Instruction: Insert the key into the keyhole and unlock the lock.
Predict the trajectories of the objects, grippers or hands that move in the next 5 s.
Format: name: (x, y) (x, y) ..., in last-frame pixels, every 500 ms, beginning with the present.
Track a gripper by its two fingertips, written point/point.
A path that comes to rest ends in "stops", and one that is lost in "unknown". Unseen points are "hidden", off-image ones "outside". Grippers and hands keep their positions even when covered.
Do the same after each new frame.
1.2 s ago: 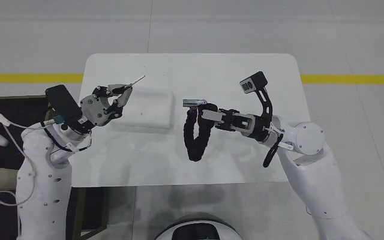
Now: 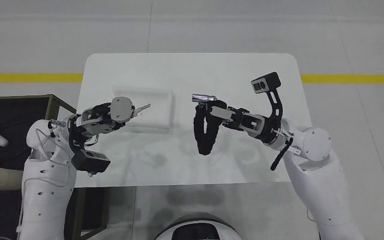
small metal key: (139, 110) (146, 127) (146, 128) (151, 139) (153, 138) (154, 138) (153, 137) (153, 134) (153, 131) (161, 123) (168, 121)
black chain lock with silver cylinder: (207, 122) (198, 138) (191, 150) (188, 151) (187, 150) (185, 149) (181, 149) (179, 148) (180, 146) (190, 138) (192, 138)
robot's left gripper: (135, 108)/(135, 109) (137, 119)/(137, 119) (142, 126)/(143, 126) (147, 136)/(147, 136) (150, 135)/(150, 135) (152, 136)/(152, 136) (154, 133)/(154, 134) (154, 132)/(155, 132) (144, 125)/(153, 129) (104, 89)/(143, 125) (108, 64)/(125, 111)
robot's right gripper: (209, 111)/(209, 111) (195, 136)/(195, 136) (190, 143)/(190, 143) (185, 143)/(185, 143) (184, 144)/(184, 144) (182, 146)/(182, 146) (179, 142)/(179, 141) (176, 143)/(176, 143) (176, 140)/(176, 139) (186, 133)/(186, 133) (191, 131)/(192, 131)

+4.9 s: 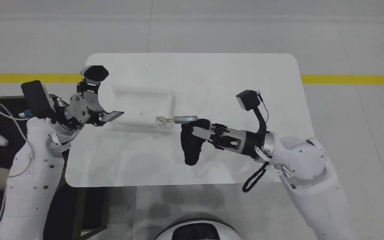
small metal key: (167, 121) (169, 121) (167, 123) (160, 130) (159, 132) (160, 133) (161, 130) (163, 129) (181, 97) (200, 66) (213, 47)
black chain lock with silver cylinder: (193, 138) (191, 140) (192, 140) (186, 146) (185, 147) (185, 148) (187, 146) (185, 146) (200, 124) (215, 103) (226, 89)
robot's left gripper: (98, 64)/(122, 115) (116, 73)/(123, 112) (137, 99)/(96, 82) (156, 129)/(137, 124) (154, 132)/(152, 132) (157, 134)/(157, 134) (159, 130)/(159, 131) (169, 127)/(169, 128) (164, 132)/(164, 133) (152, 112)/(162, 153) (149, 109)/(161, 156)
robot's right gripper: (191, 131)/(192, 130) (193, 131)/(193, 131) (193, 132)/(193, 132) (184, 139)/(184, 139) (182, 141)/(183, 141) (183, 141)/(183, 140) (184, 140)/(184, 140) (185, 139)/(185, 139) (181, 140)/(181, 140) (214, 95)/(215, 94) (226, 51)/(226, 51)

